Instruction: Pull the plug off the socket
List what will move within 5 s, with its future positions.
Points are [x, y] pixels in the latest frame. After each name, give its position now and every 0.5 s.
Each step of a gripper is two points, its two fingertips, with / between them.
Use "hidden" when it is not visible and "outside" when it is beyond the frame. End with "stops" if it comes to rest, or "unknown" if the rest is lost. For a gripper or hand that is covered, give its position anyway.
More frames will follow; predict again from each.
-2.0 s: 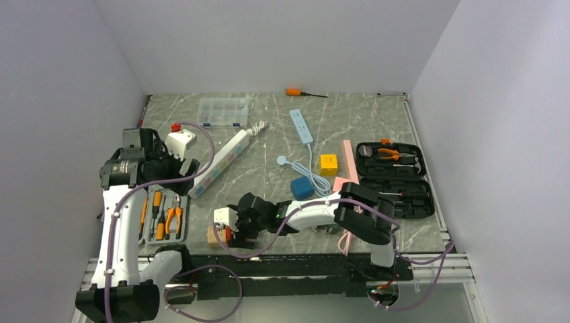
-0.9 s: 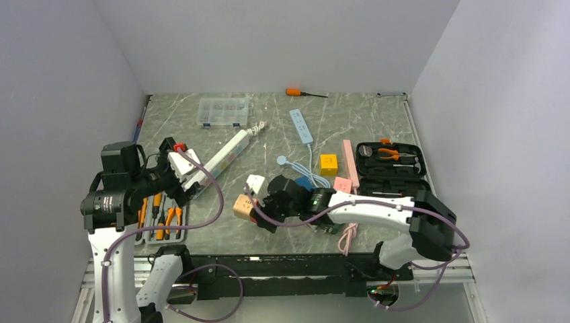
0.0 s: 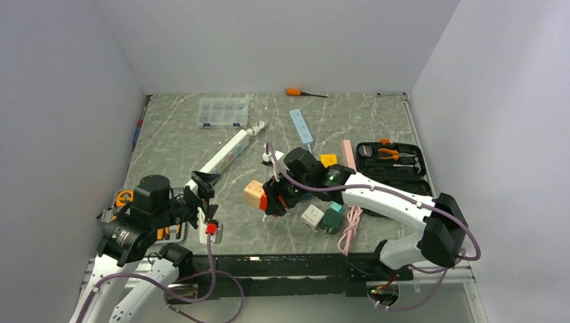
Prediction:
beige cube plug adapter: [255, 193] [247, 186] [244, 187] [242, 187] [241, 190] [240, 193] [247, 191] [233, 190] hidden hidden hidden
red cube socket: [269, 200] [260, 193] [258, 192] [257, 192] [255, 194] [256, 200] [262, 199] [283, 211] [287, 204] [282, 198] [283, 196]
robot's left gripper: [222, 176]/[219, 204] [245, 180]/[238, 205] [247, 178]/[241, 201] [249, 180]/[244, 196] [246, 181]/[243, 197] [249, 186]/[245, 200] [257, 185]/[252, 198] [234, 189]/[227, 203] [226, 173]/[222, 190] [221, 169]/[227, 185] [226, 183]/[233, 197]
robot's right gripper: [266, 212]/[276, 201] [256, 205]/[265, 194] [254, 207]/[262, 196] [250, 207]/[258, 197] [250, 208]/[257, 198] [254, 213]/[261, 202] [261, 213]/[269, 202] [281, 225]/[290, 215] [286, 215]/[299, 206] [272, 201]/[287, 194] [275, 197]/[293, 191]

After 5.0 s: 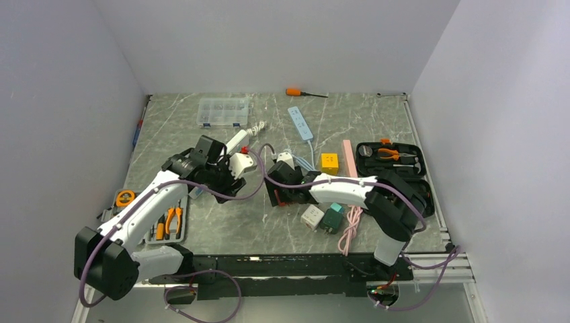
long white power strip: [218, 163] [218, 163] [218, 163] [218, 163] [218, 163] [218, 163] [218, 163] [218, 163] [219, 164] [231, 175] [232, 176]
robot's left gripper: [227, 184]/[234, 198] [240, 192]/[248, 204] [249, 202]/[257, 212] [253, 204]/[264, 219] [230, 137]/[245, 149] [166, 132]/[188, 135] [155, 137]/[182, 138] [156, 142]/[182, 143] [174, 163]/[197, 166] [167, 158]/[192, 161] [165, 159]/[190, 159]
robot's right gripper: [274, 198]/[294, 191] [275, 176]/[301, 171] [314, 179]/[340, 181] [323, 178]/[349, 182] [335, 162]/[362, 169] [360, 141]/[386, 151] [381, 134]/[406, 146] [381, 136]/[406, 148] [374, 158]/[398, 167] [376, 157]/[399, 168] [371, 156]/[396, 165]

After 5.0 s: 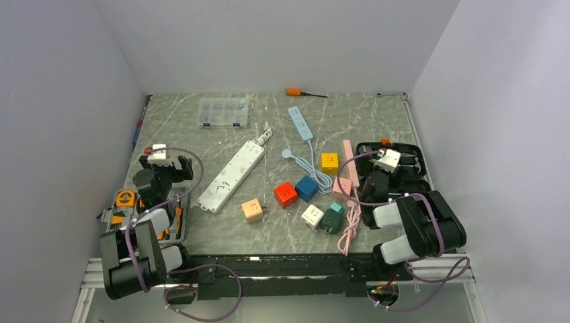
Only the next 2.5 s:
robot's left gripper: [165, 159]/[190, 159] [160, 163]/[186, 161] [167, 160]/[193, 159] [179, 153]/[204, 155] stops

